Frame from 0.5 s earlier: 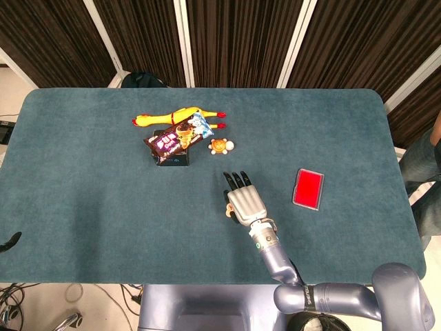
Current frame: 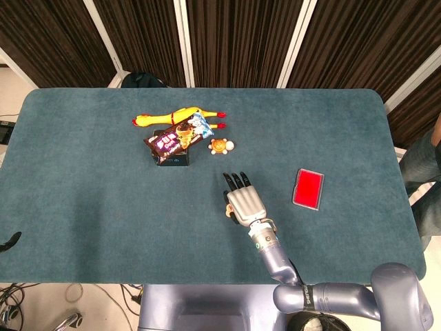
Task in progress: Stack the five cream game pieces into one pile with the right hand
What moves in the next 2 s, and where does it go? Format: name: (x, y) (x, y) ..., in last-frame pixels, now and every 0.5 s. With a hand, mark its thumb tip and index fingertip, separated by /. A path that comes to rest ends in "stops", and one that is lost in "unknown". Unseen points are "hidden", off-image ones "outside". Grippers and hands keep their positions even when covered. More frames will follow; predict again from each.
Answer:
right robot hand: (232, 213)/(228, 203) (231, 213)/(227, 203) (232, 213)/(228, 202) (258, 213)/(252, 191) (330, 231)/(331, 197)

